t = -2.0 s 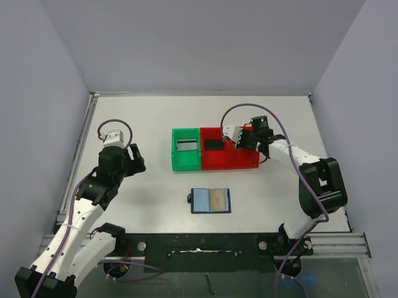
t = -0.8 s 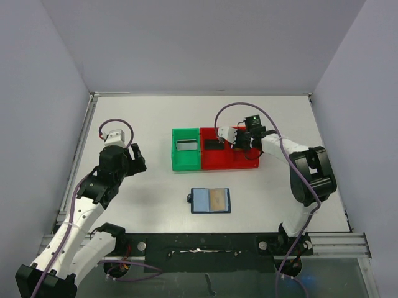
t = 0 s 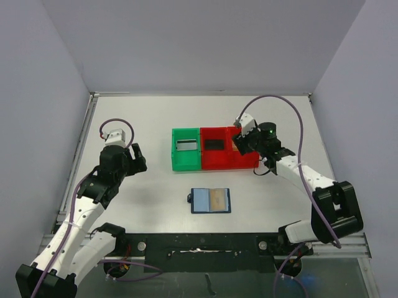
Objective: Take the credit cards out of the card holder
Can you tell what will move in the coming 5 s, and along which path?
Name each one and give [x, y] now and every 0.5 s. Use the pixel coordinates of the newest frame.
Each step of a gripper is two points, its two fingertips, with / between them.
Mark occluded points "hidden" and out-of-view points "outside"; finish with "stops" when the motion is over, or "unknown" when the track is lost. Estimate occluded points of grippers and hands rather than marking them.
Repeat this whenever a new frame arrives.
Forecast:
robot's left gripper: [127, 162]/[144, 159] [128, 162]/[144, 159] [128, 162]/[144, 159] [128, 162]/[144, 159] [128, 163]/[145, 159] [128, 163]/[145, 160] [128, 163]/[145, 160] [128, 163]/[145, 160] [134, 164]/[150, 162] [160, 169]/[172, 165] [167, 167]/[176, 163]
robot's right gripper: [236, 142]/[244, 135] [243, 146]/[247, 147] [241, 151]/[245, 152] [239, 150]/[243, 150] [236, 147]/[243, 148] [234, 146]/[242, 145] [234, 147]/[244, 146] [234, 144]/[245, 143] [235, 141]/[247, 141] [226, 148]/[238, 147] [223, 153]/[234, 154]

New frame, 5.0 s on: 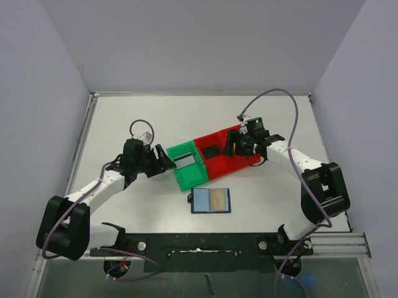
robot's left gripper: [166, 170]/[175, 166] [172, 155]/[180, 152] [175, 142]/[182, 139] [167, 143]/[178, 140] [179, 165]/[189, 164] [207, 201]/[216, 201] [192, 197]/[201, 196] [191, 200]/[200, 199] [193, 202]/[198, 202] stops
robot's right gripper: [224, 153]/[235, 154] [222, 157]/[233, 158] [221, 156]/[232, 158] [227, 152]/[241, 156] [238, 158]/[255, 164] [234, 172]/[244, 181] [221, 189]/[228, 193] [218, 193]/[225, 197] [219, 194]/[220, 195] [217, 193]/[218, 194] [214, 192]/[214, 192]

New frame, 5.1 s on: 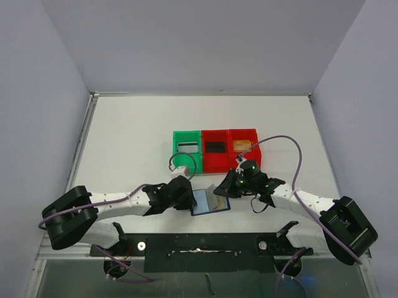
gold card with black stripe: [211, 197] [207, 197] [202, 202] stops
robot's left gripper: [194, 204]/[196, 204] [192, 201]/[196, 201] [185, 196]/[191, 195] [197, 195]/[204, 195] [198, 199]/[204, 199] [197, 201]/[202, 201] [197, 204]/[199, 203] stops
robot's right gripper: [214, 192]/[214, 192] [205, 193]/[208, 194] [202, 187]/[207, 189] [210, 187]/[219, 191] [208, 189]/[216, 192] [206, 193]/[212, 195] [203, 194]/[207, 195] [206, 198]/[210, 199] stops

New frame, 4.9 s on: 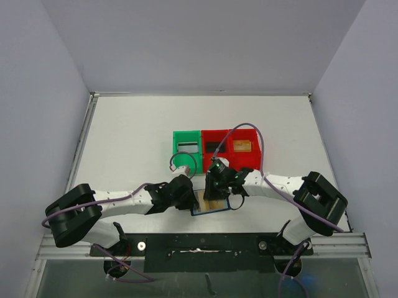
robot's right gripper: [205, 198]/[209, 198] [204, 198]/[207, 198] [206, 198]/[206, 198] [207, 196]/[207, 196] [211, 197]/[211, 197] [214, 198]/[214, 198] [213, 196]/[217, 197] [211, 197]/[212, 197] [212, 196]/[214, 196] [210, 200]/[212, 200] [209, 199]/[210, 199]

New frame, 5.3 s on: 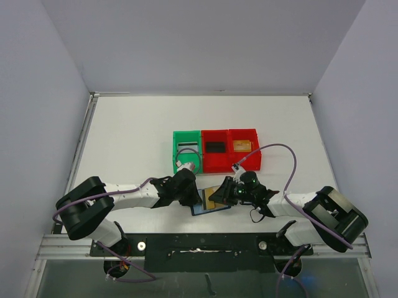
gold card with black stripe: [208, 199] [208, 199] [208, 199] [209, 198] [216, 192] [227, 185] [238, 182] [247, 174] [260, 154] [262, 138] [256, 142]
robot's left gripper: [202, 202]/[202, 202] [202, 202]/[202, 202] [201, 202]/[201, 202] [201, 202]/[201, 202] [199, 203]/[199, 203] [204, 197]/[208, 197] [212, 212]/[216, 213] [206, 214]/[211, 214] [202, 213]/[206, 213] [197, 202]/[201, 202] [184, 197]/[188, 197]
robot's right gripper: [209, 198]/[211, 199] [209, 198]/[210, 198] [209, 199]/[210, 200] [208, 199]/[208, 199] [216, 192]/[216, 192] [228, 185]/[228, 185] [239, 185]/[239, 185] [247, 174]/[247, 174] [262, 154]/[262, 154] [266, 137]/[266, 137] [261, 144]/[261, 144]

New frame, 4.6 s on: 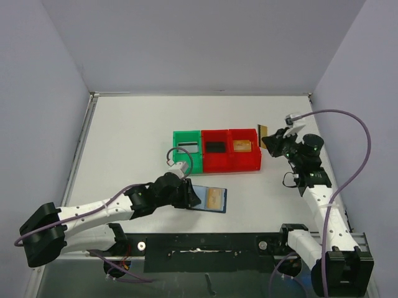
gold card with black stripe: [262, 137] [255, 143] hidden hidden hidden hidden hidden hidden hidden [241, 146] [241, 146]
robot's left gripper: [196, 201]/[200, 201] [183, 197]/[188, 197] [182, 198]/[187, 198] [182, 199]/[187, 199] [183, 199]/[187, 198] [183, 199]/[188, 199] [184, 199]/[188, 199] [184, 199]/[188, 199] [184, 200]/[188, 200] [184, 198]/[189, 198] [186, 191]/[192, 191]
robot's right gripper: [264, 138]/[264, 138] [260, 144]/[260, 144] [247, 150]/[247, 150] [244, 142]/[244, 142] [242, 141]/[242, 141] [241, 142]/[241, 141] [240, 146]/[241, 142] [241, 148]/[242, 140] [241, 150]/[243, 142] [243, 139]/[251, 123] [245, 145]/[264, 129]

